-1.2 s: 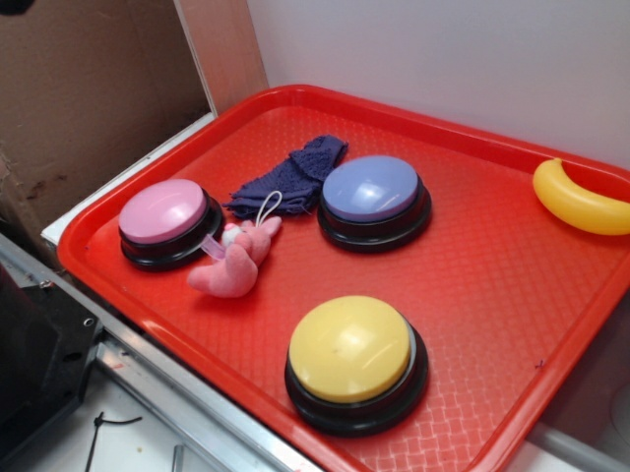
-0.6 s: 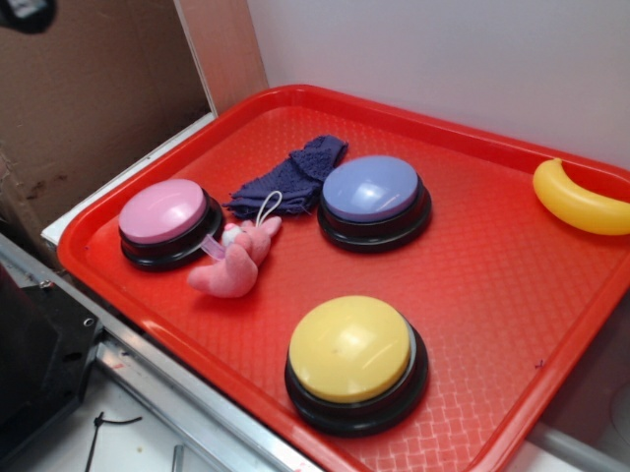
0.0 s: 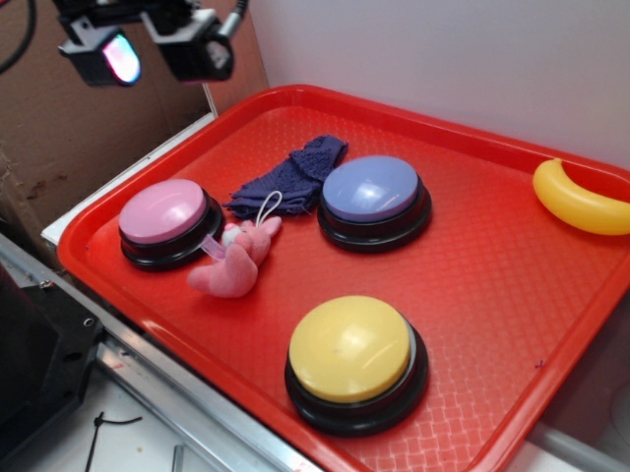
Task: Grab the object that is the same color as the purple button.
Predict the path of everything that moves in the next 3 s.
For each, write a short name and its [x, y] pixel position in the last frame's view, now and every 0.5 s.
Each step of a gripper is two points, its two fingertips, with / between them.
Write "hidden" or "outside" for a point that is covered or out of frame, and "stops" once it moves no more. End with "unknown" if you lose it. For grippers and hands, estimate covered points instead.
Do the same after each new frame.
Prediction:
dark purple knitted cloth: [292, 181] [293, 181] [295, 180] [296, 180] [298, 179] [272, 151] [245, 122]
robot's right gripper: [138, 85]/[212, 77] [222, 131]/[296, 103] [253, 175]/[321, 145] [282, 192]/[347, 166] [305, 188]/[357, 170] [310, 185]/[351, 176] [287, 135]/[325, 137]

